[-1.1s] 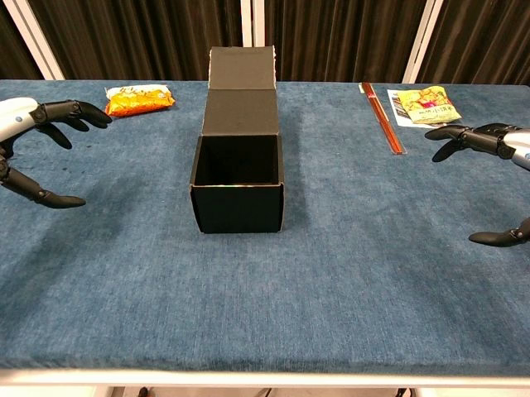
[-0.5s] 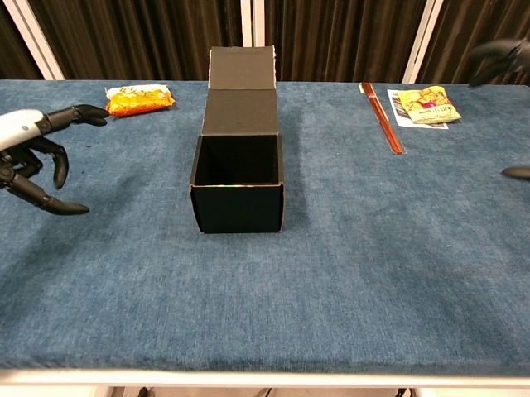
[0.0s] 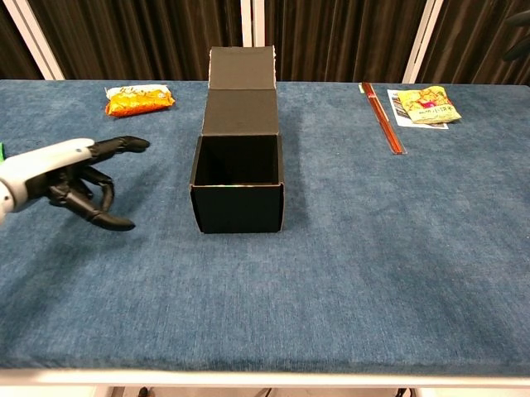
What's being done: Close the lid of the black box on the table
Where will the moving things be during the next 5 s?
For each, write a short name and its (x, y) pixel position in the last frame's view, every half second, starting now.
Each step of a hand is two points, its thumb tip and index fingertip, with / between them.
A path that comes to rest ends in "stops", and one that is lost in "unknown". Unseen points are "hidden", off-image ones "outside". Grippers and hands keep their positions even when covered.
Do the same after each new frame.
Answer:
black box with hinged lid: (239, 149) (239, 149) (239, 149) (241, 146) (238, 129) (244, 97) (255, 105) (235, 156) (233, 168) (224, 171) (224, 178)
left robot hand: (134, 226)/(149, 144) (173, 212)/(182, 143) (200, 206)/(200, 140) (217, 201)/(210, 138) (215, 185)/(207, 121) (213, 161)/(207, 82) (221, 156)/(219, 71) (206, 171)/(213, 104) (204, 181)/(206, 124) (185, 190)/(190, 128) (152, 198)/(150, 128)
right robot hand: (528, 128)/(507, 20) outside outside outside outside (434, 131)/(418, 44) (302, 99)/(293, 30) (250, 115)/(235, 42) (251, 136)/(229, 65) (231, 143)/(209, 71) (220, 171)/(195, 100)

